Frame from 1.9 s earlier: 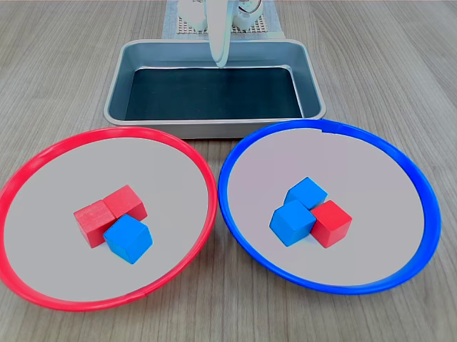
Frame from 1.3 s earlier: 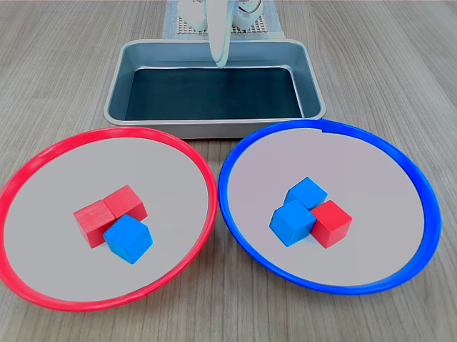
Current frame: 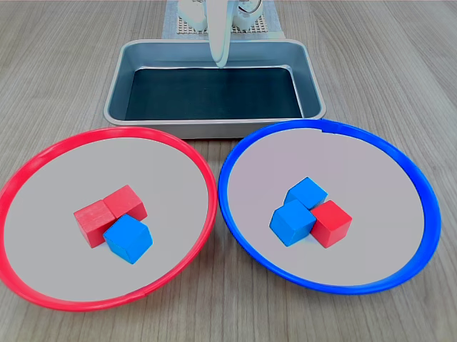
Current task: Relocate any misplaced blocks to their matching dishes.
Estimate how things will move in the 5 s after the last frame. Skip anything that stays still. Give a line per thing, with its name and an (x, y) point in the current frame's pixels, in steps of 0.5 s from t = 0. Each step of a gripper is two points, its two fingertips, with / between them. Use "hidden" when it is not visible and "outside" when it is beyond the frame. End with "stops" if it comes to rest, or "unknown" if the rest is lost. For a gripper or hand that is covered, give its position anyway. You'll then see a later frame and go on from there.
white robot gripper: (217, 61)/(221, 66) (217, 46)/(219, 53) outside (161, 99)/(181, 97) (86, 195)/(136, 157) (99, 218)/(153, 172) (94, 235)/(146, 207) (97, 246)/(146, 220) (99, 253)/(146, 227) (106, 259)/(152, 229) (101, 259)/(144, 229)

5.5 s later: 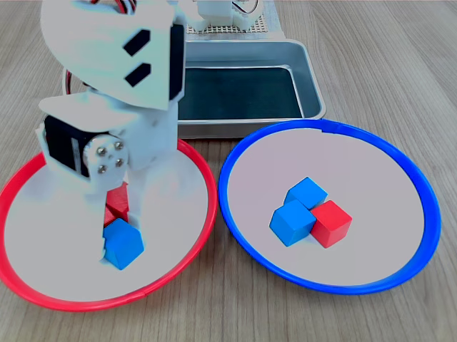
blue cube: (121, 244) (122, 237) (171, 155) (278, 142) (322, 146) (323, 158) (322, 166) (322, 175) stops
white robot gripper: (96, 259)/(136, 229) (97, 255)/(135, 228) (142, 176)/(177, 154) (279, 163)/(269, 144) (334, 168)/(306, 149) (335, 174)/(304, 156) (335, 173)/(300, 158) (336, 172)/(295, 161) (331, 188)/(316, 165) (307, 190)/(326, 168) (304, 202)/(336, 183)

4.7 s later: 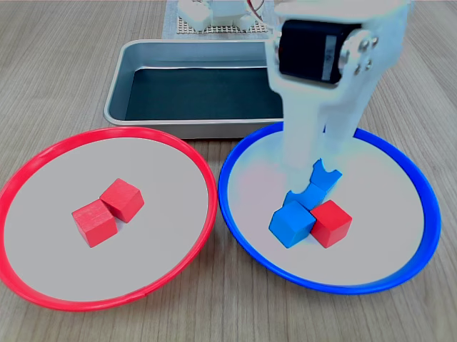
red cube: (331, 224) (331, 224) (331, 224) (331, 224) (329, 224) (328, 226) (330, 226) (288, 196) (236, 158) (167, 170) (129, 196)
blue cube: (292, 224) (292, 224) (292, 224) (290, 223) (285, 219) stops
white robot gripper: (297, 191)/(331, 169) (309, 210)/(340, 193) (320, 223)/(343, 206) (313, 235)/(339, 209) (305, 246)/(336, 215) (311, 245)/(336, 216) (311, 243)/(336, 217) (267, 214)/(292, 190) (213, 179)/(238, 156) (143, 190)/(177, 164) (105, 214)/(145, 184)

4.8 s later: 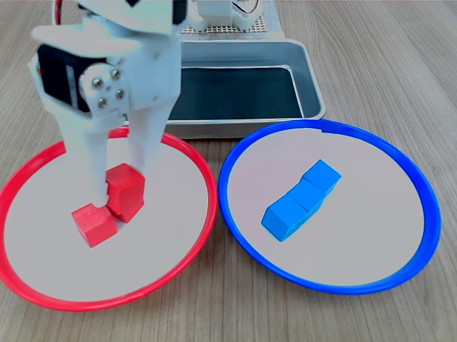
red cube: (124, 185) (137, 212) (147, 224) (144, 230) stops
white robot gripper: (99, 204)/(140, 175) (113, 229)/(151, 198) (124, 243)/(160, 211) (119, 247)/(159, 214) (129, 194)/(170, 157) (225, 44)/(226, 49) (224, 26)/(225, 32) (216, 40)/(219, 46) (209, 54)/(213, 60) (209, 58)/(213, 64) (210, 58)/(214, 64)

